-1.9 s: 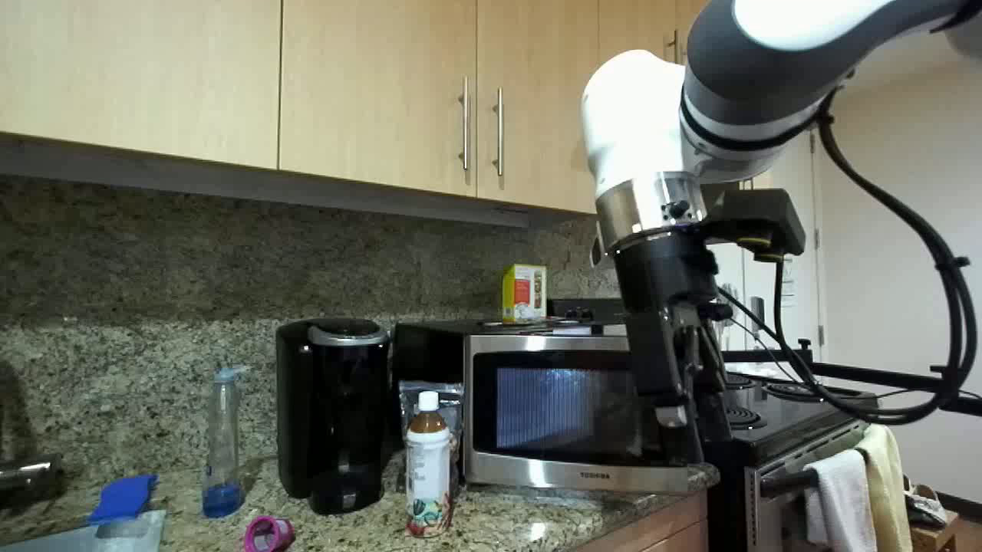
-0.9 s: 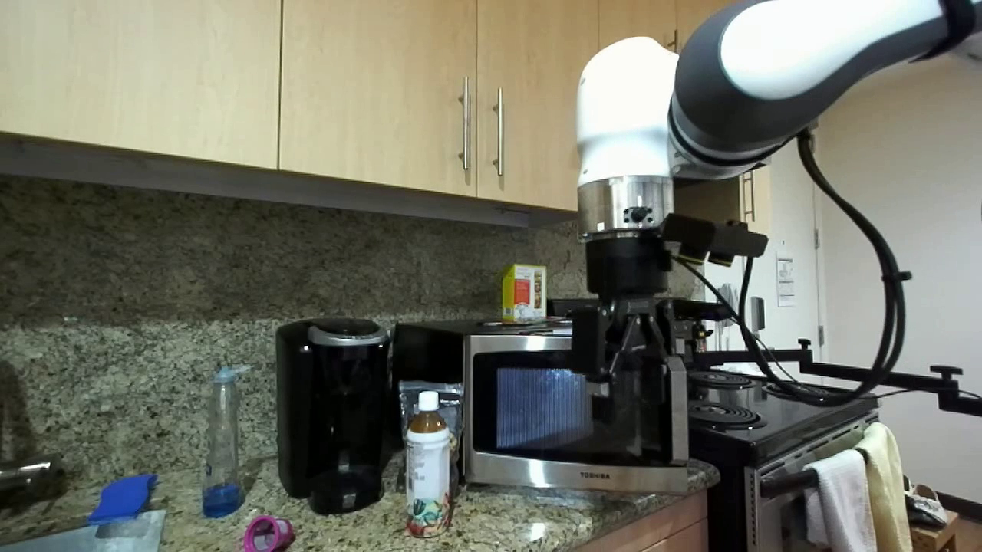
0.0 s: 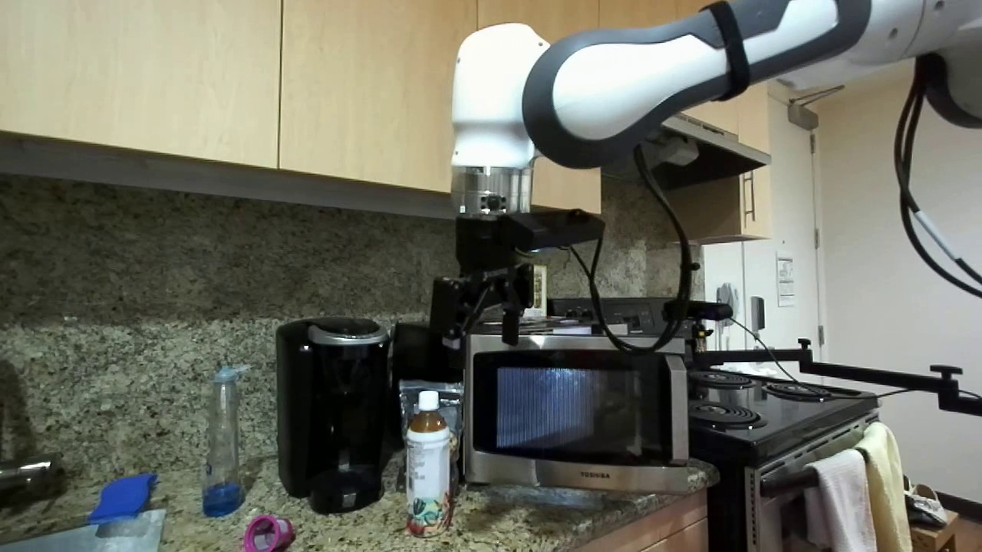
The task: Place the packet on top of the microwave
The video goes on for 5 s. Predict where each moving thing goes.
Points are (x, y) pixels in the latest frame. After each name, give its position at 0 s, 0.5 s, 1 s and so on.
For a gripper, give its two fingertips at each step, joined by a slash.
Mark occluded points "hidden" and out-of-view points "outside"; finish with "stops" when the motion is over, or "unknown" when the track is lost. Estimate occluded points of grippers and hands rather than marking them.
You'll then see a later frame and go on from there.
tea bottle with white cap: (428, 471) (428, 471) (428, 471) (428, 471) (428, 471) (428, 471) (428, 471) (428, 471) (426, 471) (408, 478) (361, 497)
gripper: (509, 344)/(460, 366) (506, 344)/(456, 365) (476, 353)/(425, 372) (442, 358)/(389, 371) (446, 367)/(393, 373) (457, 384)/(405, 394) (440, 388)/(392, 394) (444, 392)/(399, 398) (436, 411)/(413, 415) (433, 414)/(415, 417) (382, 432)/(362, 437)

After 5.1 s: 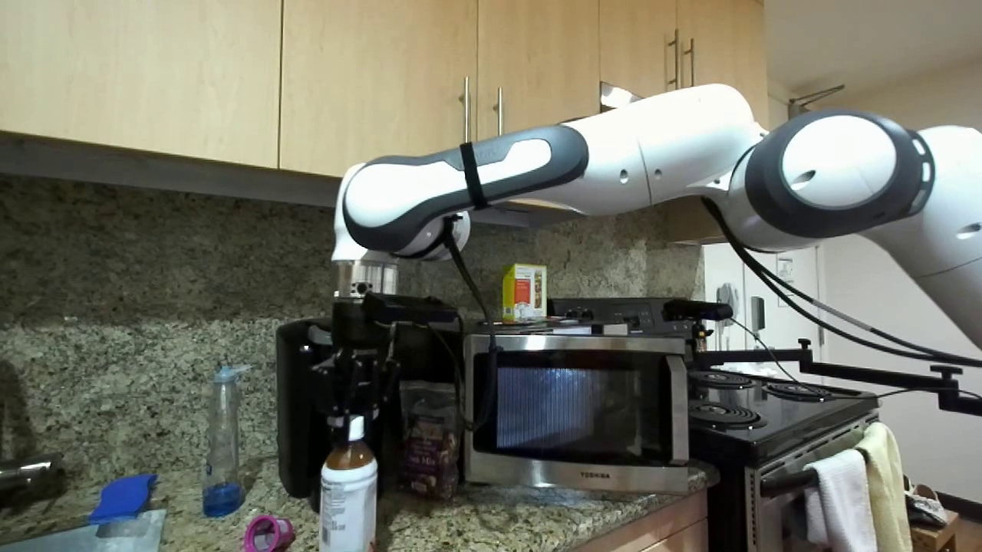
gripper: (365, 439)/(344, 445) (352, 439)/(323, 450) (366, 388)/(315, 402) (396, 321)/(349, 331) (433, 338)/(393, 352) (435, 366)/(396, 383) (429, 373)/(392, 391) (428, 373)/(402, 405) (435, 367)/(415, 403) (445, 379)/(426, 414) (442, 400)/(428, 423)

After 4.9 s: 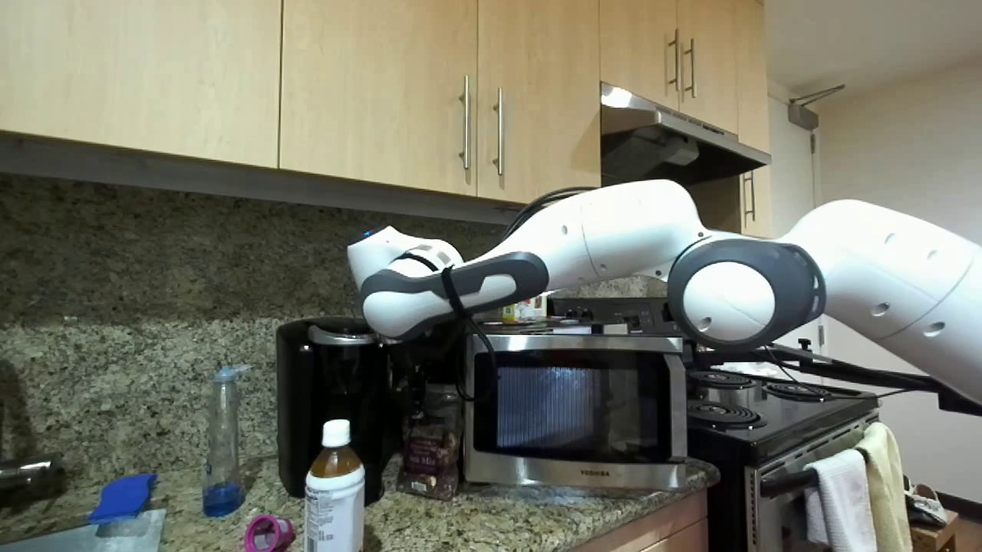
purple trail mix packet: (431, 442) (426, 445) (422, 449) (399, 406) (400, 336) (416, 290) (432, 274) (437, 283) (442, 292) (444, 299) (446, 304)
gripper: (442, 397)/(427, 423) (440, 413)/(434, 422) (434, 422)/(434, 422) (410, 381)/(410, 381) (408, 295)/(407, 295) (413, 256)/(413, 256) (445, 242)/(444, 241) (457, 250)/(457, 250) (447, 276)/(447, 276) (447, 268)/(447, 268) (444, 292)/(444, 292)

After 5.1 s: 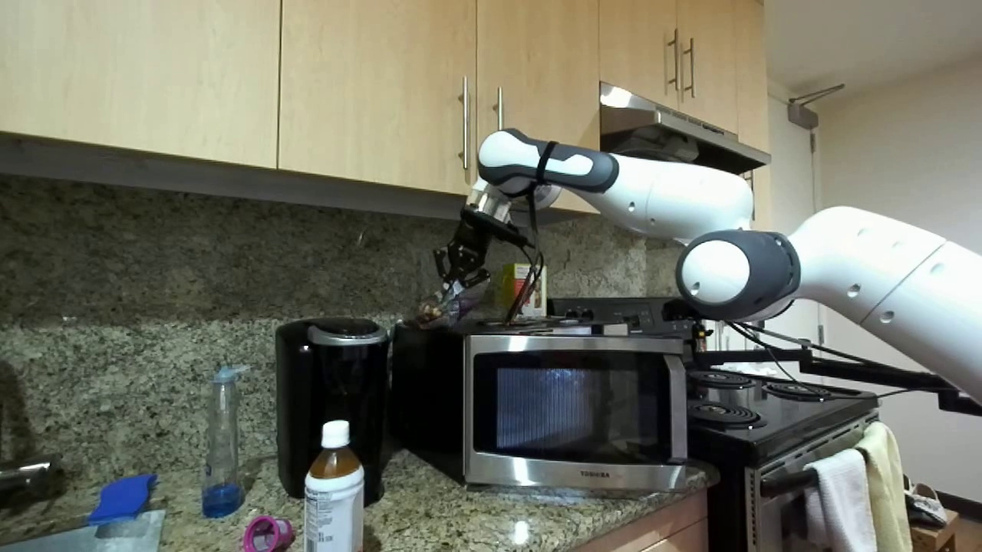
purple trail mix packet: (447, 305) (447, 305) (447, 305) (459, 303) (472, 303) (484, 307) (497, 310) (493, 312) stops
gripper: (446, 303)/(446, 303) (455, 314)/(455, 314) (470, 295)/(470, 295) (484, 290)/(484, 290) (494, 302)/(494, 302) (523, 311)/(522, 311) (530, 306)/(529, 306) (523, 312)/(514, 309) (520, 310)/(498, 301) (541, 301)/(511, 292) (560, 264)/(530, 251)

